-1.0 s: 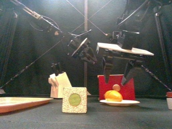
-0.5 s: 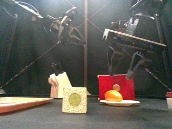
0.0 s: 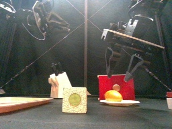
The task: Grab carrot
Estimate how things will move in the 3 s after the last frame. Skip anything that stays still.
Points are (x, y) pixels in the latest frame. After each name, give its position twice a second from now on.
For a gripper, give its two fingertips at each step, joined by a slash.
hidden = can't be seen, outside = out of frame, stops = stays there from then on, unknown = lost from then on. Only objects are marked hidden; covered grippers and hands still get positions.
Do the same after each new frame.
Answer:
robot's left gripper: (68, 30)/(67, 22) (64, 32)/(63, 23) (64, 34)/(62, 24) (63, 34)/(62, 25) (63, 34)/(62, 25) stops
robot's right gripper: (107, 74)/(126, 79) (101, 88)/(119, 91) (103, 91)/(122, 94) (104, 93)/(120, 96) (104, 94)/(119, 96) (103, 89)/(119, 92) (103, 89)/(119, 92)

